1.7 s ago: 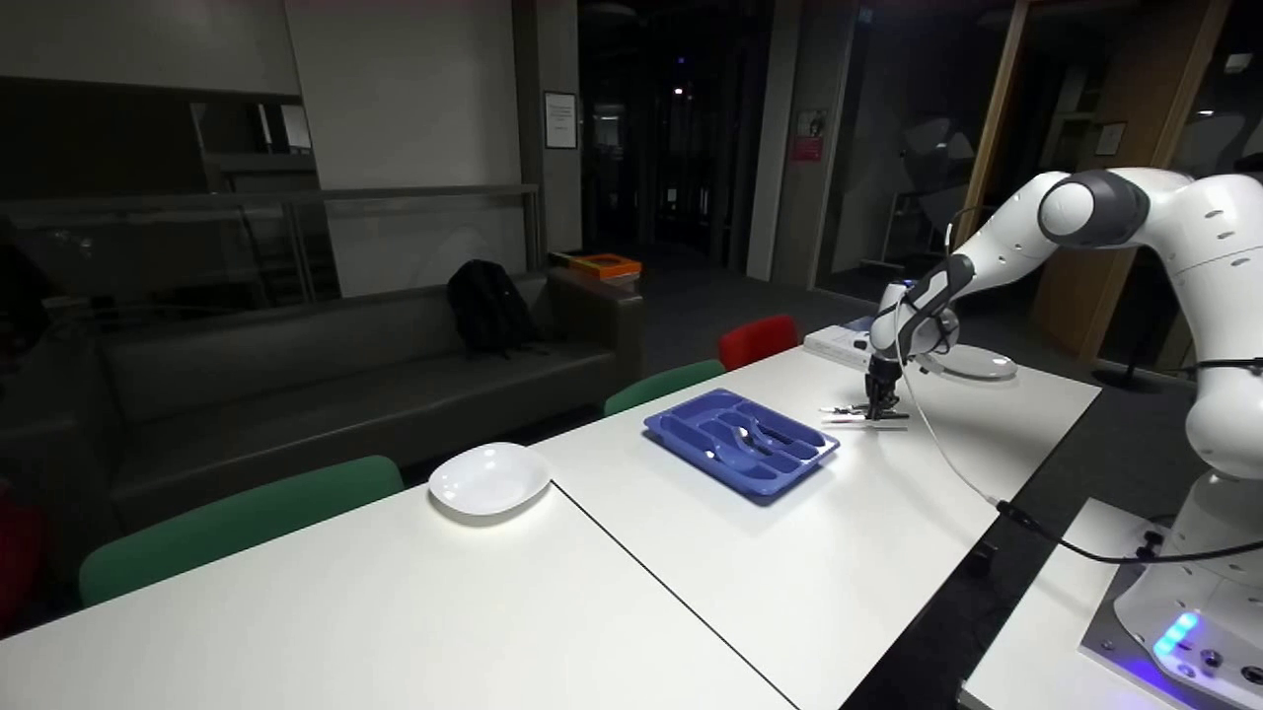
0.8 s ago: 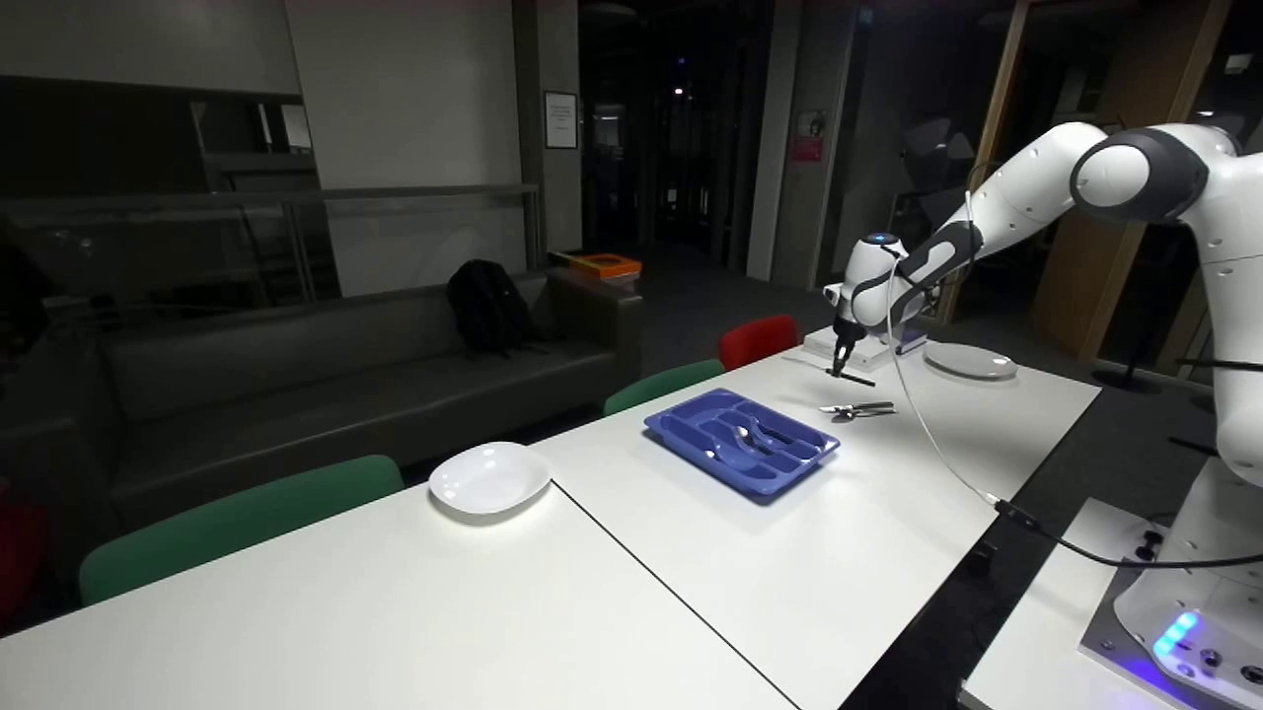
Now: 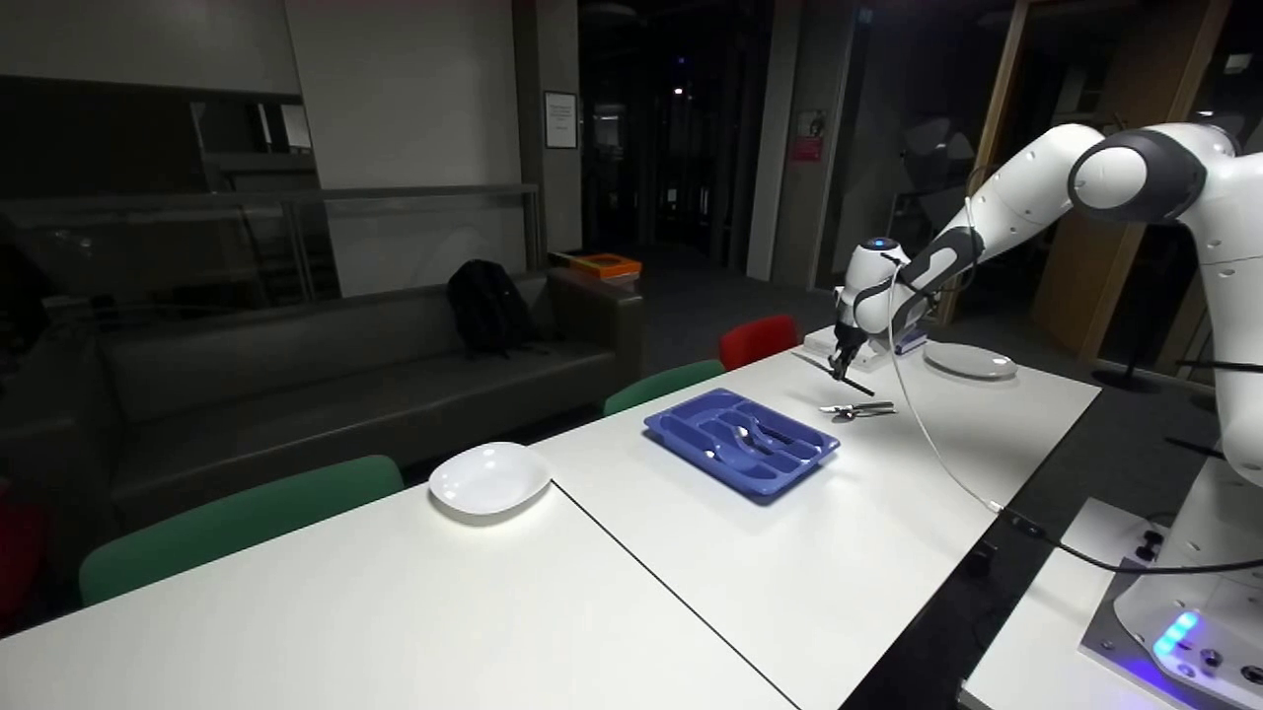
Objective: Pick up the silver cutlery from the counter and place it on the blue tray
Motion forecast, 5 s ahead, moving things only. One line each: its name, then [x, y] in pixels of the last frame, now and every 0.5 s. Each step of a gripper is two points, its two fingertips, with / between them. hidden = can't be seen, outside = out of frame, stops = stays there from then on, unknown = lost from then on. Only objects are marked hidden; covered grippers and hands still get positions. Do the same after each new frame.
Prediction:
silver table knife: [833, 373] [822, 388] [800, 399] [779, 411] [769, 425] [759, 434] [753, 440] stops
gripper: [839, 376]/[837, 378] [829, 388]/[826, 391] [799, 413]/[797, 415] [783, 413]/[780, 415] [775, 418]/[772, 420] [766, 433]/[762, 435] [758, 438]/[755, 441] [757, 435]/[753, 437] [752, 435]/[749, 437] stops

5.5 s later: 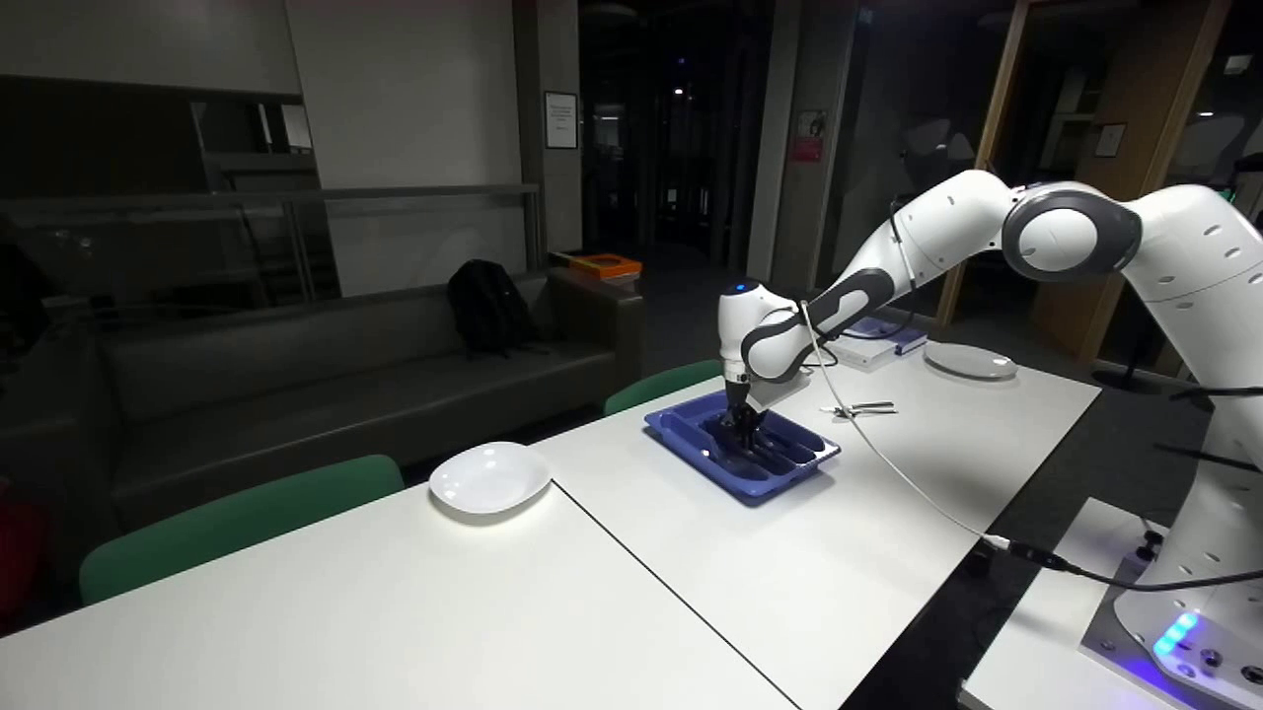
gripper: [749, 445]/[745, 447] [756, 440]/[738, 451] [761, 431]/[732, 449] [765, 409]/[738, 426] [797, 389]/[774, 407] [826, 386]/[812, 407] [841, 388]/[839, 411] [855, 387]/[859, 410] stops

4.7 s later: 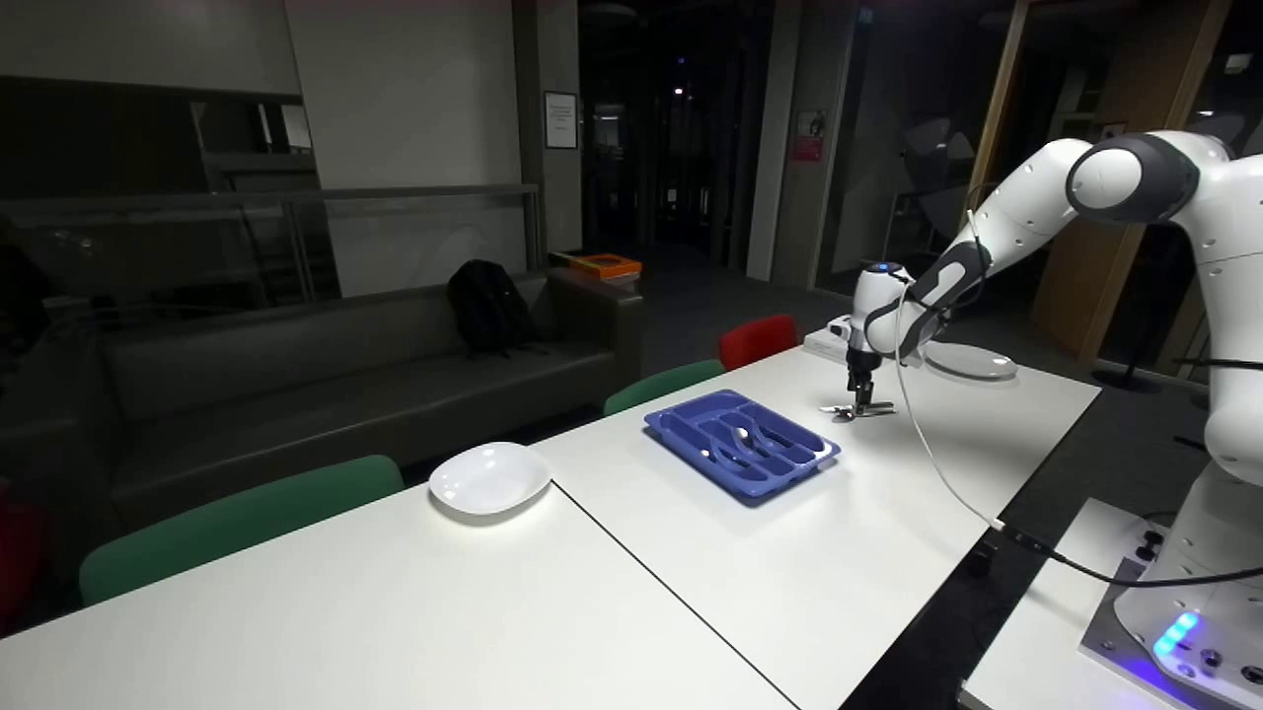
gripper: [852, 391]/[858, 414] [862, 387]/[873, 409] [869, 390]/[883, 411] [864, 398]/[880, 418] [866, 403]/[883, 421] [866, 405]/[883, 423] stops

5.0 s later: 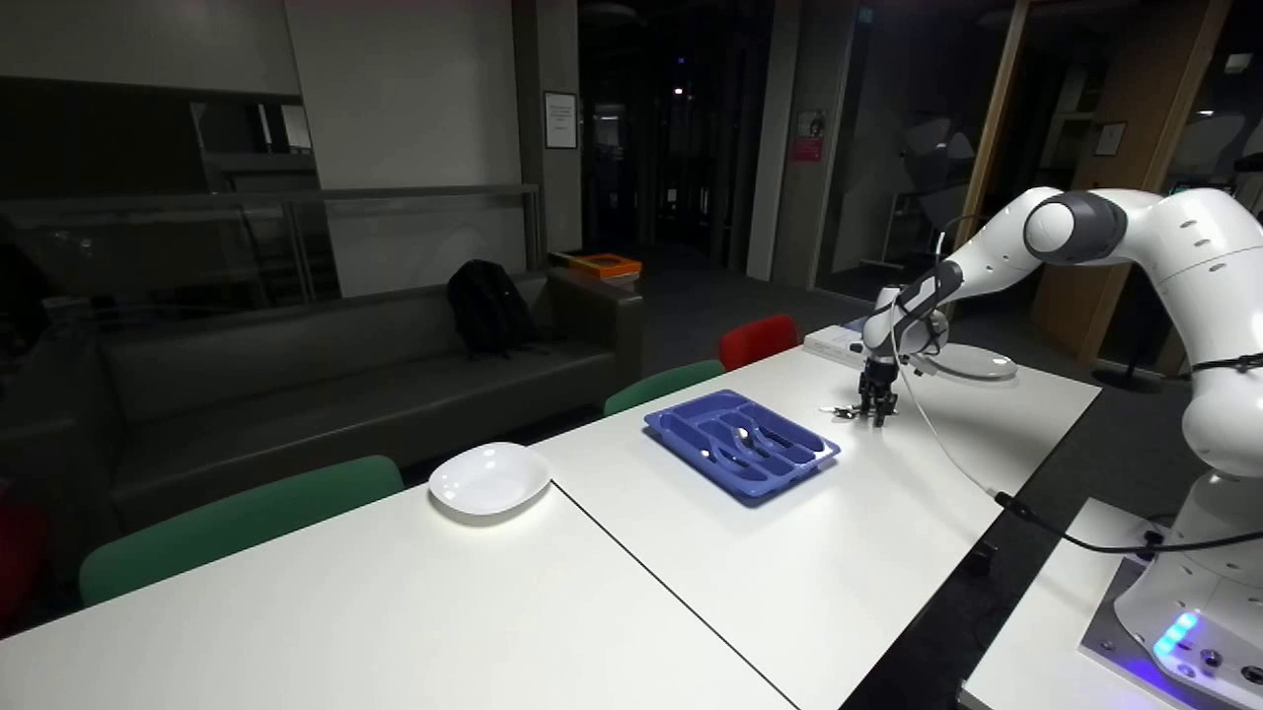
silver spoon: [862, 412] [866, 414] [862, 408] [846, 381] [824, 382] [805, 396] [799, 401] [796, 404] [780, 413] [774, 422] [773, 429]
gripper: [865, 413]/[878, 426] [869, 417]/[872, 421] [865, 411]/[866, 413] [847, 383]/[848, 384] [823, 382]/[822, 383] [802, 398]/[801, 399] [798, 400]/[797, 402] [796, 405]/[795, 407] [780, 415]/[778, 417] [771, 421]/[769, 422] [773, 426]/[770, 427]

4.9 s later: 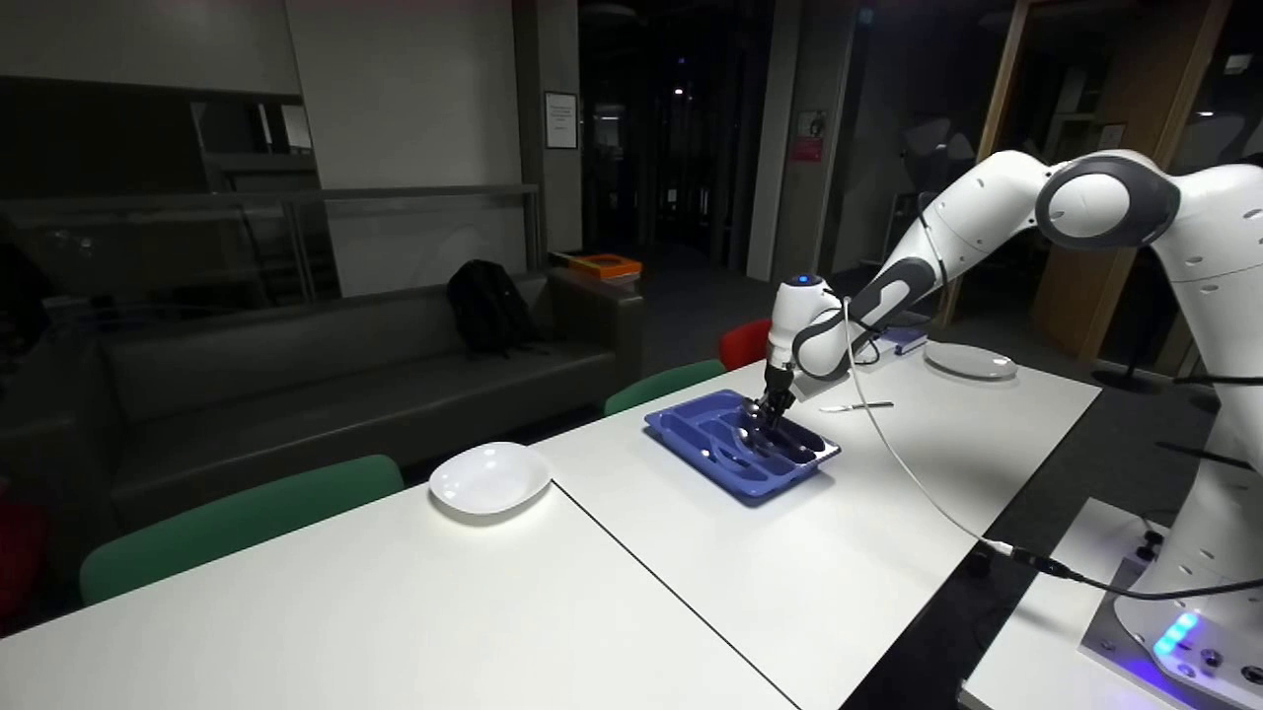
gripper: [773, 425]/[770, 426] [766, 430]/[764, 431] [763, 439]/[760, 440] [766, 430]/[748, 439] [775, 400]/[748, 413] [789, 395]/[776, 413] [814, 400]/[815, 419] [835, 397]/[842, 417] [841, 385]/[850, 405] stops

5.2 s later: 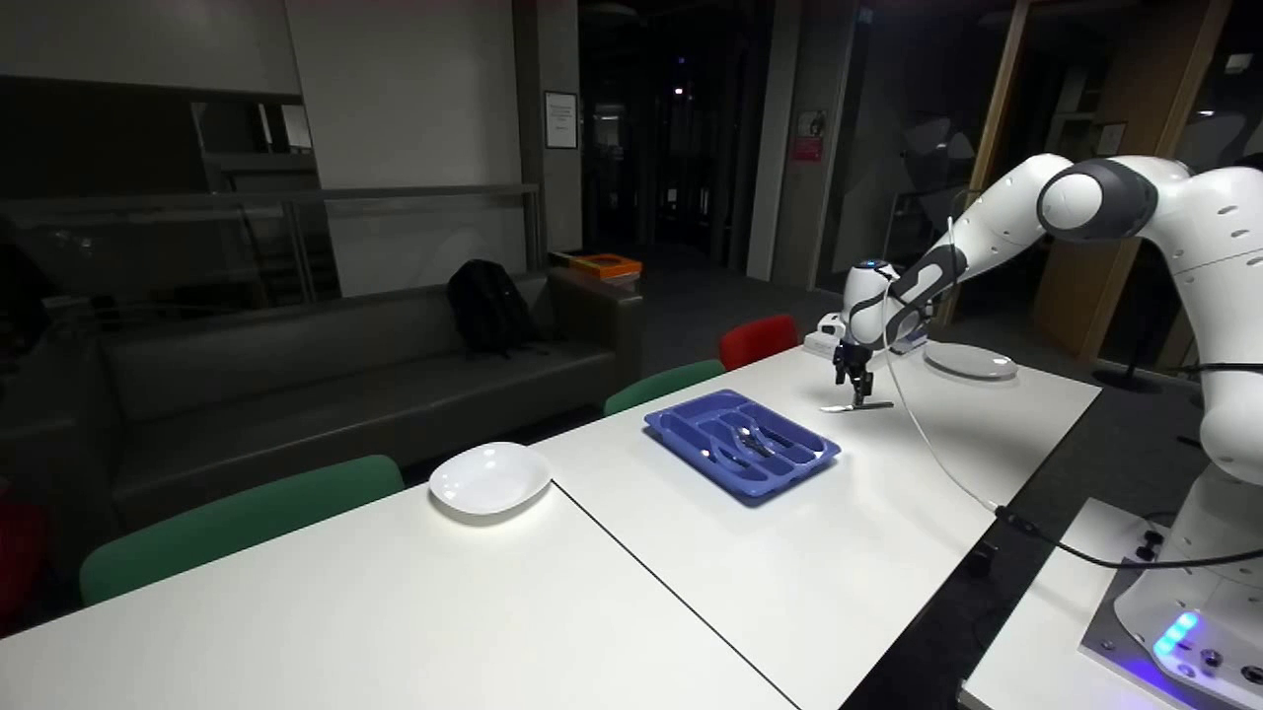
silver table knife: [856, 406] [856, 406] [856, 406] [856, 406] [856, 406] [856, 406] [857, 407] [858, 408] [858, 408] [849, 391] [840, 373]
gripper: [840, 385]/[857, 405] [858, 378]/[872, 398] [863, 387]/[879, 405] [861, 395]/[878, 413] [859, 396]/[876, 413] [857, 399]/[873, 416] [858, 402]/[875, 418] [859, 406]/[874, 419] [861, 407]/[867, 413] [862, 409]/[864, 411] [842, 376]/[843, 379]

